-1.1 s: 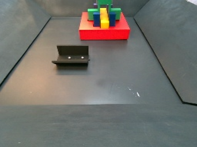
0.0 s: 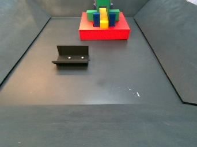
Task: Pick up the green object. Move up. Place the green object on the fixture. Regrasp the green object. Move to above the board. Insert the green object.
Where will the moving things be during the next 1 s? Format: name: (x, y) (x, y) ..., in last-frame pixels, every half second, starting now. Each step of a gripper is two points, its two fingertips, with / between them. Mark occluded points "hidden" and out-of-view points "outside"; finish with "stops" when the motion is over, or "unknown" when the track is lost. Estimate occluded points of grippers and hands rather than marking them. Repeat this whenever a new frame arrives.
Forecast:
gripper: (98, 4)/(106, 4) (98, 4)/(106, 4) (99, 8)/(106, 8)

